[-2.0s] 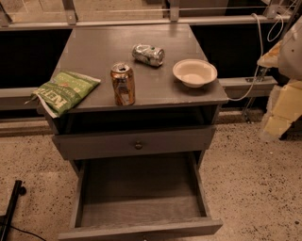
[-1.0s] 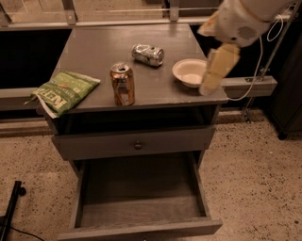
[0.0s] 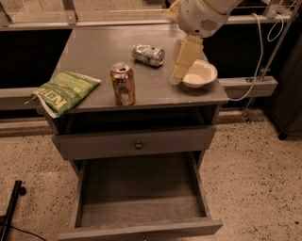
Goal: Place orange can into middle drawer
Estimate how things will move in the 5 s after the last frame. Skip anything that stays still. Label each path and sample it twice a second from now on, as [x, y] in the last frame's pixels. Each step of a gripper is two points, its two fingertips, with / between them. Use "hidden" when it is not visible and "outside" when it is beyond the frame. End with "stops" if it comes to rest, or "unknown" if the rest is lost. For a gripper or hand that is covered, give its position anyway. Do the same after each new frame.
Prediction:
orange can: [123, 84] [123, 84] [123, 84] [123, 84] [123, 84] [119, 85] [118, 86] [116, 85] [111, 83] [105, 82] [119, 112]
robot gripper: [174, 81]/[164, 16] [132, 69]/[131, 1] [119, 67]/[123, 3] [113, 75]/[120, 17] [103, 94]/[118, 50] [99, 97]/[117, 56] [101, 97]/[121, 59] [101, 92]/[115, 65] [98, 87]/[109, 66] [93, 85]/[102, 66] [108, 116]/[116, 93]

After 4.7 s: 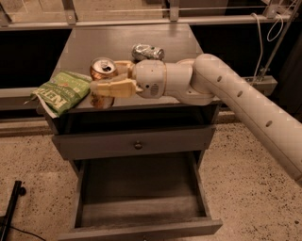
orange can: [103, 83] [127, 127] [144, 153] [153, 165] [151, 166] [149, 167] [151, 177] [159, 192] [170, 205] [175, 201] [180, 197]
robot gripper: [92, 87]/[100, 65] [116, 130]/[124, 107] [134, 156]/[142, 134] [143, 169]/[151, 147] [142, 171]/[148, 149] [141, 173]/[145, 152] [146, 184]/[149, 163] [155, 198]/[159, 178] [167, 210]/[170, 190] [171, 208]/[173, 188] [175, 206]/[176, 186]

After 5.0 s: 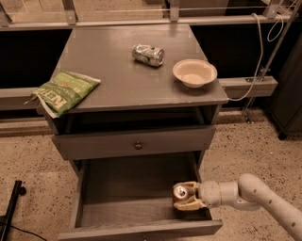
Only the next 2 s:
orange can: [180, 197] [180, 198] [181, 200] [182, 203] [183, 206]
robot gripper: [175, 206]/[176, 186] [175, 206]/[176, 187] [178, 211]/[177, 184] [181, 217]/[178, 180] [185, 223]/[180, 177]

